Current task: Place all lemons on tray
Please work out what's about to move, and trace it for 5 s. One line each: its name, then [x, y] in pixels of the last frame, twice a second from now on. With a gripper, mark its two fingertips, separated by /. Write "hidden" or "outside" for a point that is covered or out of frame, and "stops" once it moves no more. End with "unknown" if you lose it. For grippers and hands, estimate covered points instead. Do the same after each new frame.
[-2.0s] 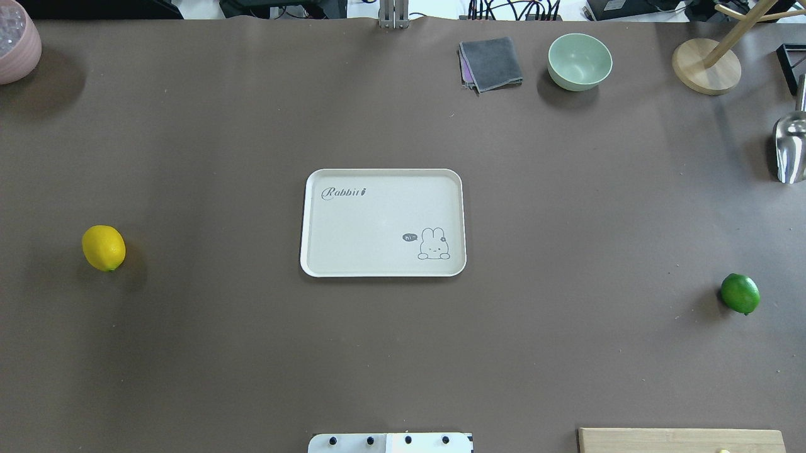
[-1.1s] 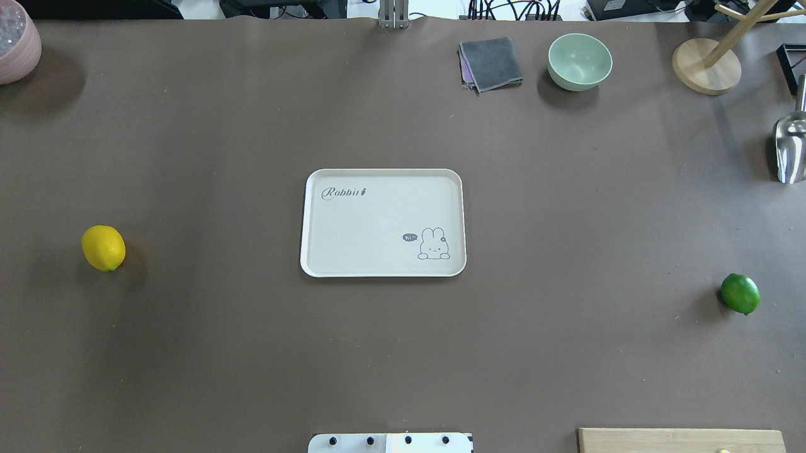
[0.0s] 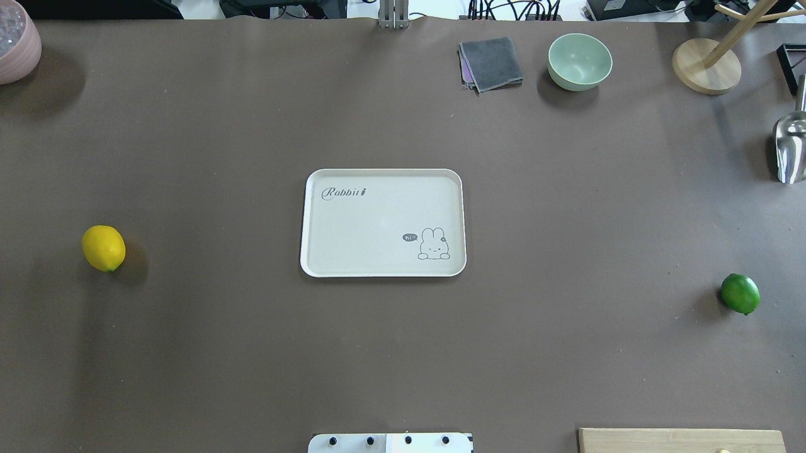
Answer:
yellow lemon: [103, 248] [103, 248] [103, 248] [104, 249] [107, 255] [119, 263] stops
robot's left gripper: outside outside [14, 179]/[55, 173] [78, 204]/[119, 194] [90, 239]/[133, 231] [85, 254]/[132, 247] [64, 249]/[116, 244] [66, 251]/[118, 238] [77, 248]/[127, 233] [89, 260]/[136, 243] [97, 276]/[144, 261]
robot's right gripper: outside [776, 176]/outside [733, 185]/[775, 182] [724, 188]/[767, 185] [724, 188]/[766, 185] [721, 188]/[764, 185] [720, 189]/[762, 186] stops

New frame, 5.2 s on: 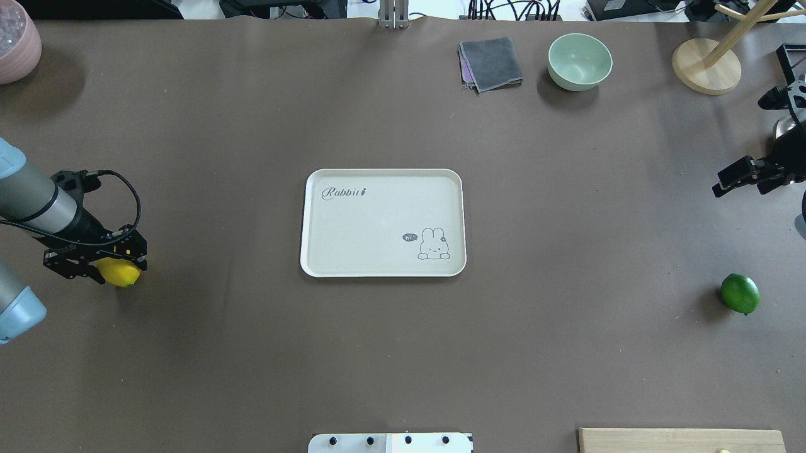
yellow lemon: [118, 266] [132, 267] [193, 242] [265, 229] [305, 234] [327, 240] stops
robot's left gripper: [103, 279]/[144, 266] [120, 280]/[155, 270] [182, 252]/[215, 242] [264, 242]/[296, 232] [296, 247]/[327, 238] [308, 247]/[344, 236] [295, 223]/[338, 209] [215, 158]/[258, 147] [170, 157]/[212, 151] [166, 161]/[208, 155] [165, 162]/[207, 156]
robot's right gripper: [717, 193]/[759, 190] [716, 194]/[758, 191] [708, 194]/[751, 192] [702, 195]/[744, 193] [700, 196]/[742, 194] [699, 197]/[741, 194] [694, 195]/[736, 192] [674, 195]/[717, 193] [708, 242]/[753, 233] [748, 285]/[794, 274] [740, 300]/[785, 288]

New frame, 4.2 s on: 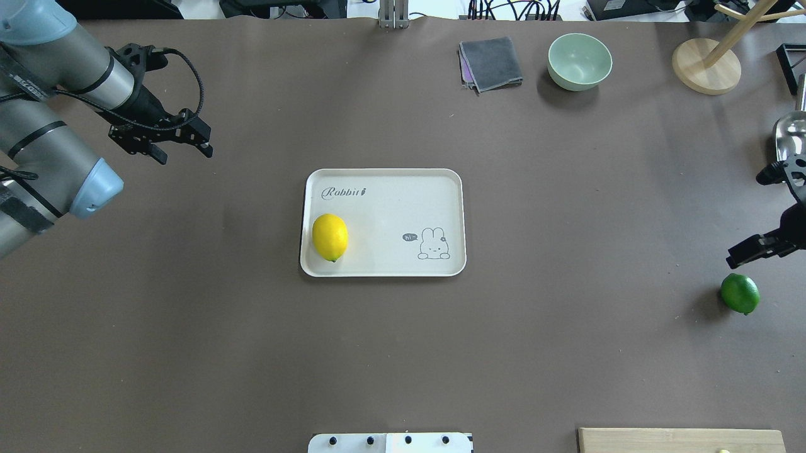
green lime: [739, 293] [739, 293] [739, 293] [734, 291] [708, 280] [633, 243] [513, 218] [435, 210] [416, 209] stops
robot's right gripper: [730, 263]/[775, 252] [748, 290]/[794, 279] [737, 305]/[781, 293] [728, 309]/[768, 298] [712, 302]/[736, 296] [620, 250]/[646, 248] [498, 228]/[526, 227] [411, 217]/[438, 218] [395, 215]/[434, 215] [395, 201]/[441, 202] [475, 160]/[520, 160]

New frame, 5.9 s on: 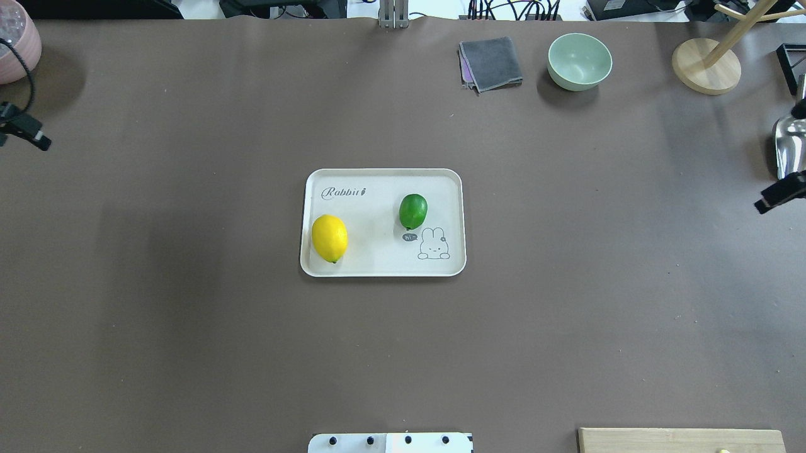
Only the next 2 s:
robot's left gripper: [7, 142]/[48, 146] outside outside outside outside
robot's right gripper: [756, 208]/[798, 195] outside outside stops

